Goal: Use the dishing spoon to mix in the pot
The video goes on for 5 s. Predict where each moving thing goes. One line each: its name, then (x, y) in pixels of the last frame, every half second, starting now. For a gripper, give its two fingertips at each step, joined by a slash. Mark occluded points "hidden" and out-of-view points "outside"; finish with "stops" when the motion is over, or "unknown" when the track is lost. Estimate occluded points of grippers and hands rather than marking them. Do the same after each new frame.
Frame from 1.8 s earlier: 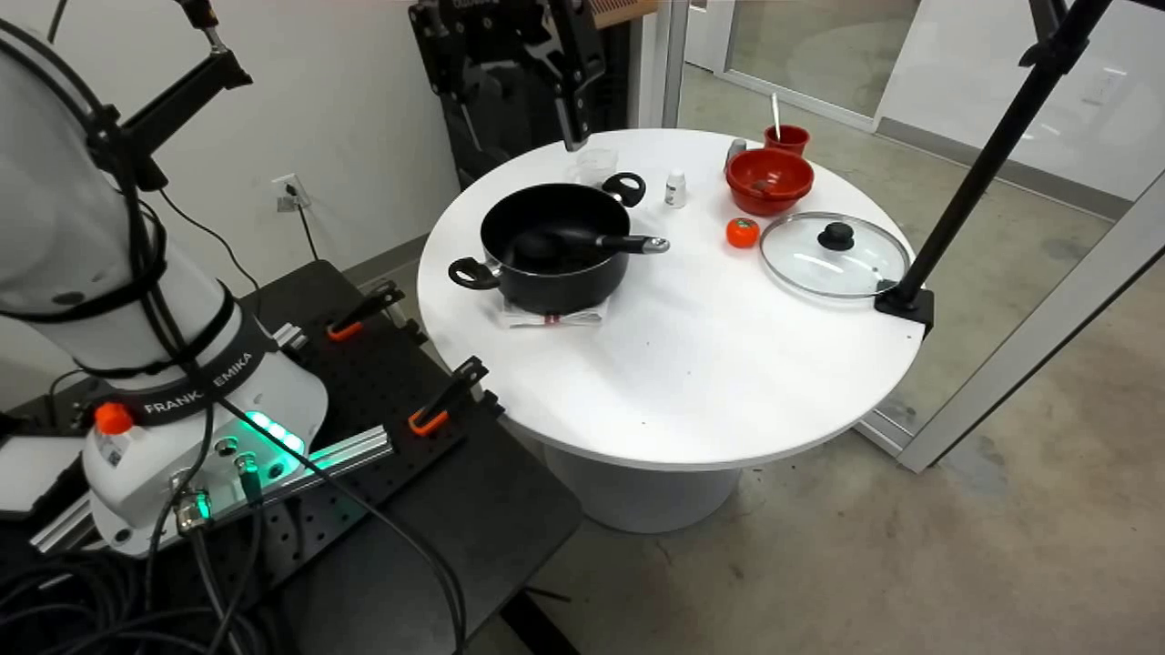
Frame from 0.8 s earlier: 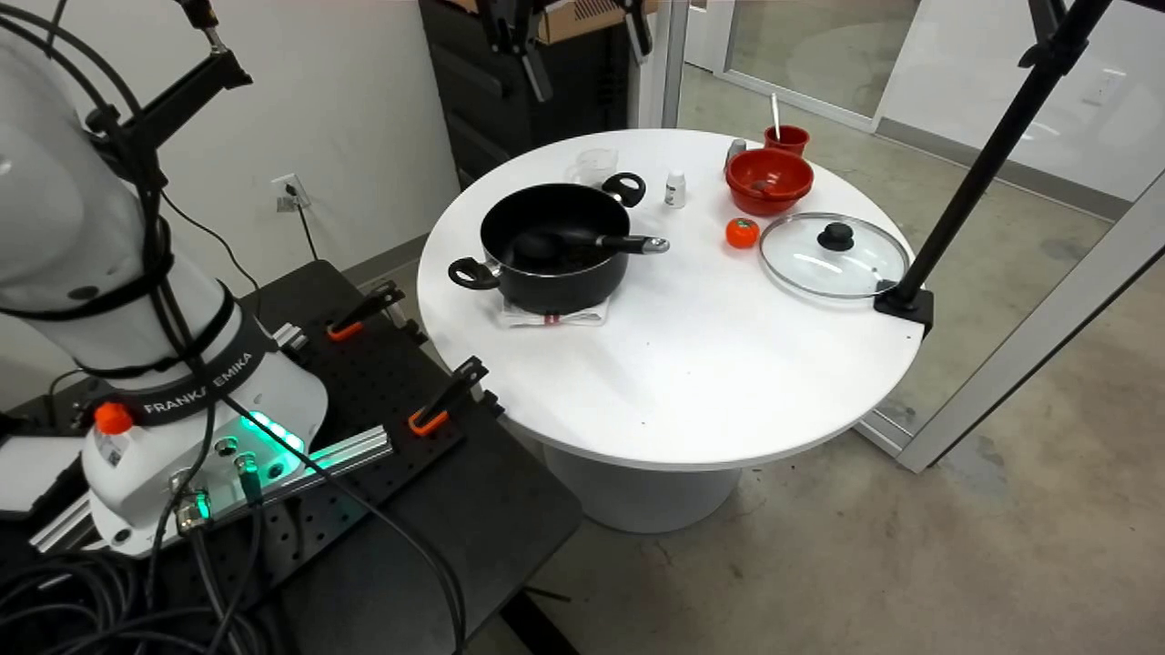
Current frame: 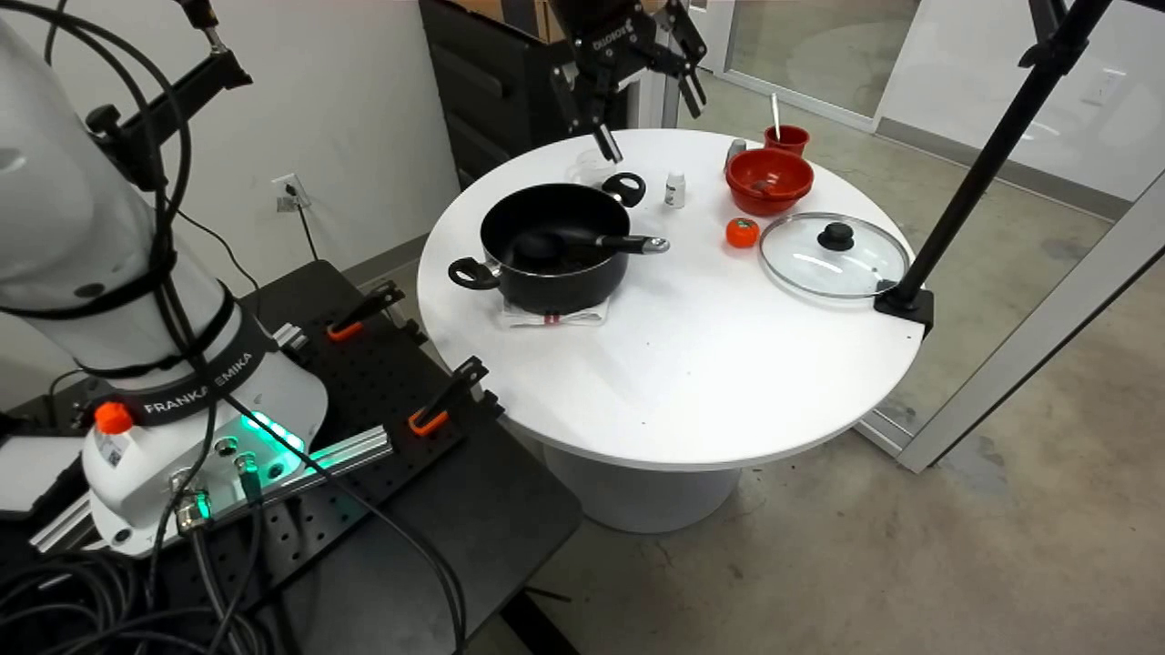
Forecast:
gripper: (700, 114)/(627, 158) (687, 163)/(628, 197) (676, 180)/(628, 211) (664, 206)/(624, 237) (654, 216)/(617, 246) (647, 226)/(612, 255) (646, 204)/(614, 232) (675, 212)/(641, 238) (680, 229)/(657, 247) (687, 236)/(657, 259) (679, 261)/(654, 282)

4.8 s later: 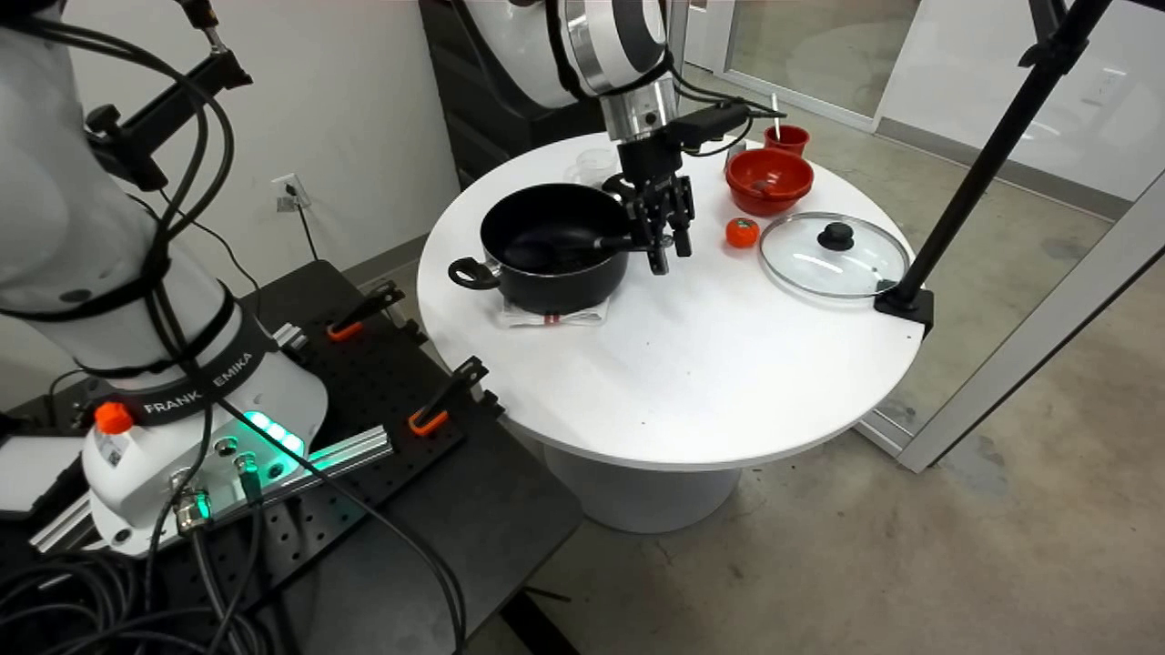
black dishing spoon: (588, 247) (588, 246) (588, 246) (588, 246) (588, 246) (588, 246) (588, 246) (588, 246) (587, 246) (593, 230) (596, 203)
gripper: (685, 256)/(663, 273) (671, 253)/(645, 276) (671, 221)/(646, 250) (657, 226)/(632, 257) (640, 210)/(615, 242) (653, 202)/(630, 233) (668, 213)/(644, 243) (661, 239)/(643, 261) (660, 245)/(652, 255) (668, 221)/(659, 232) (676, 176)/(667, 189)

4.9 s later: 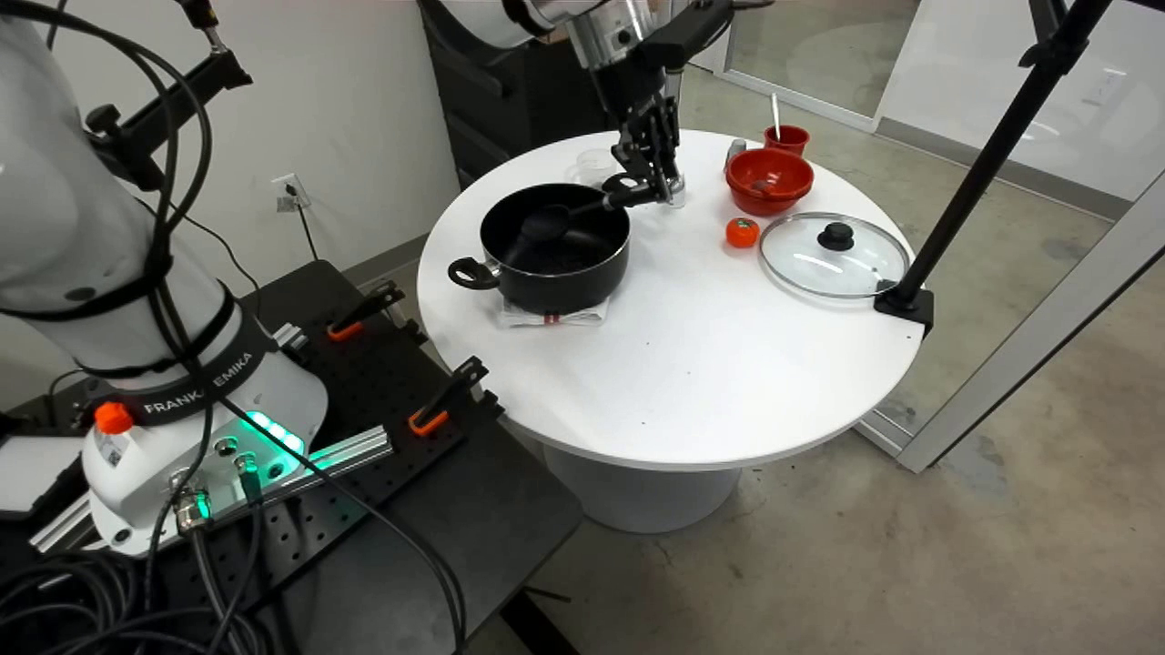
black dishing spoon: (597, 206) (592, 195) (588, 197) (590, 200) (605, 210) (598, 226) (589, 231) (569, 220) (560, 210) (578, 204) (596, 198)
gripper: (675, 187)/(666, 199) (667, 155)/(659, 170) (645, 149)/(640, 167) (643, 136)/(641, 154) (649, 144)/(650, 160) (640, 174)/(641, 190) (634, 182)/(634, 199) (615, 177)/(614, 195) (600, 153)/(601, 172) (604, 144)/(606, 163) (628, 132)/(629, 152)

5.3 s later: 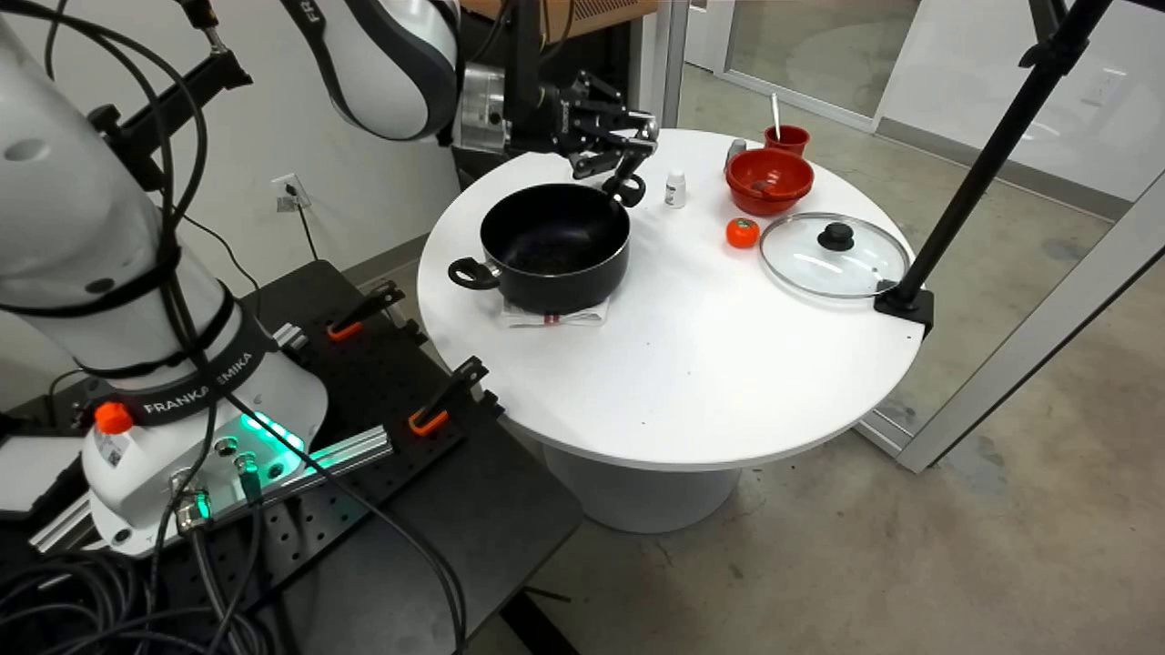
black dishing spoon: (608, 195) (603, 205) (598, 215) (592, 223) (575, 216) (561, 202) (570, 186) (596, 182) (621, 190) (626, 208) (612, 211)
gripper: (651, 124)/(652, 145) (685, 130)/(685, 152) (683, 149)/(683, 171) (644, 169)/(644, 189) (628, 165)/(628, 184) (602, 144)/(604, 163) (607, 118)/(610, 138) (641, 102)/(646, 123) (677, 109)/(681, 132) (682, 137)/(685, 156) (655, 141)/(660, 158)

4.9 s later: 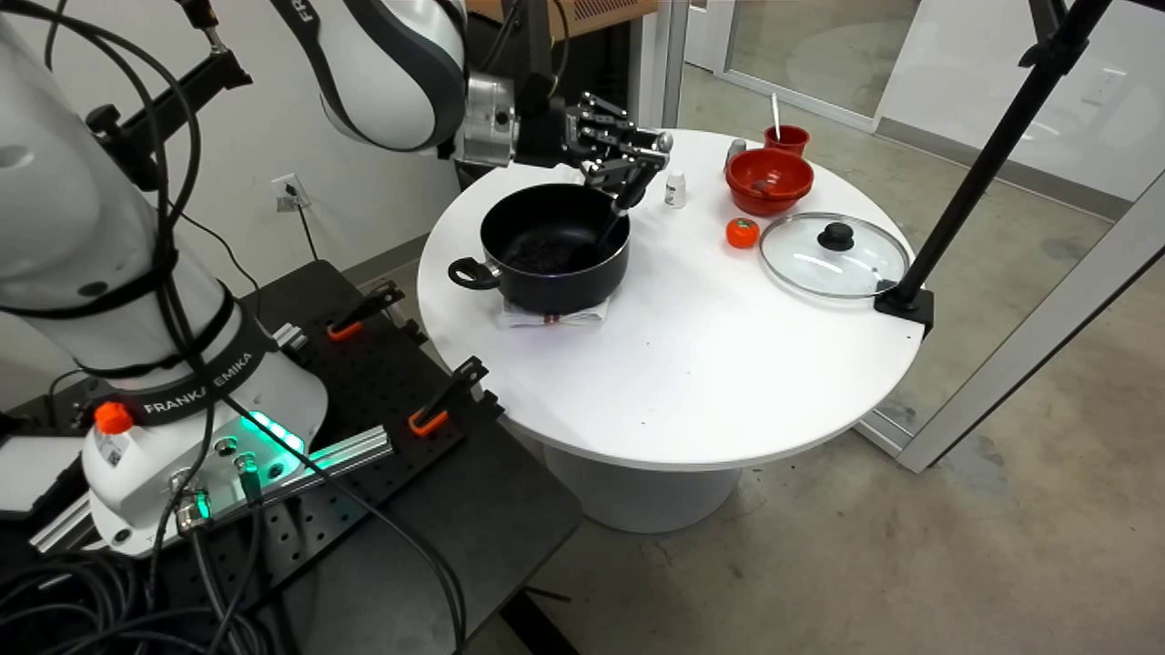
black dishing spoon: (615, 211) (590, 207) (572, 193) (571, 184) (580, 182) (589, 183) (599, 188) (605, 193) (597, 203) (590, 212) (575, 220)
gripper: (659, 142)/(663, 159) (634, 136)/(639, 152) (612, 125)/(618, 140) (604, 115)/(611, 130) (613, 112)/(621, 128) (620, 108)/(629, 125) (640, 105)/(648, 122) (649, 116)/(657, 133) (648, 124)/(656, 141) (640, 140)/(648, 156) (626, 159)/(634, 174)

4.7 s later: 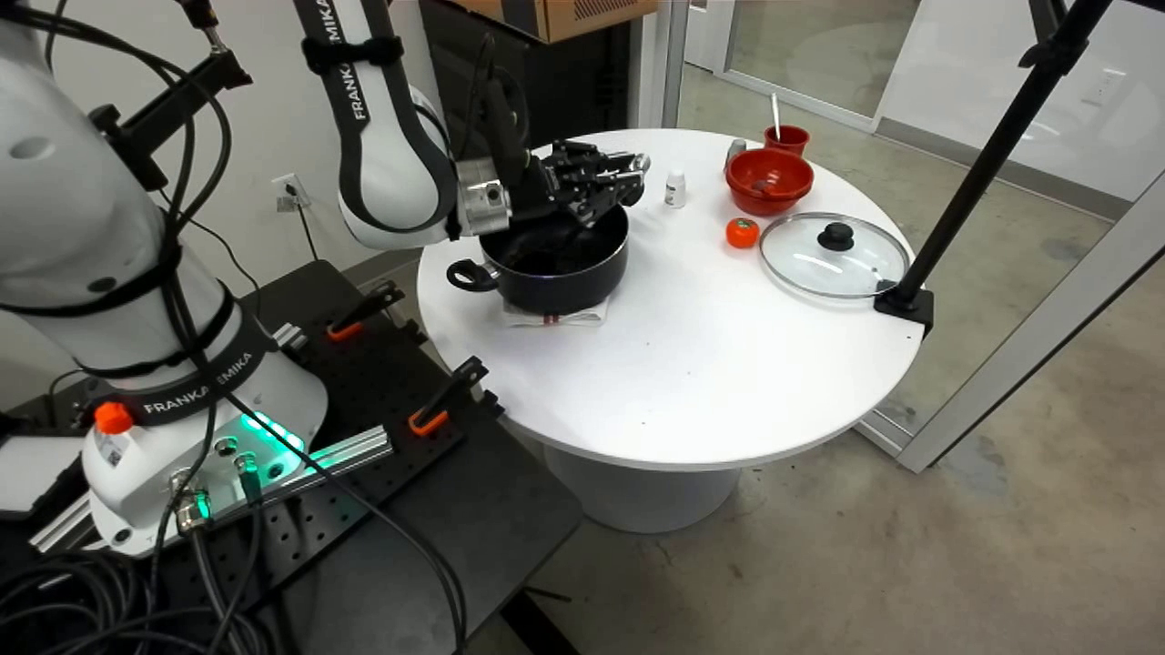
black dishing spoon: (582, 224) (568, 216) (556, 208) (558, 203) (578, 190) (595, 188) (610, 192) (625, 196) (612, 224) (589, 232) (579, 219)
gripper: (631, 159)/(638, 175) (619, 156)/(627, 171) (601, 139)/(610, 155) (601, 134)/(610, 151) (617, 115)/(626, 133) (632, 95)/(640, 114) (657, 100)/(665, 119) (680, 116)/(688, 136) (674, 152)/(681, 174) (648, 170)/(653, 189) (623, 161)/(630, 179)

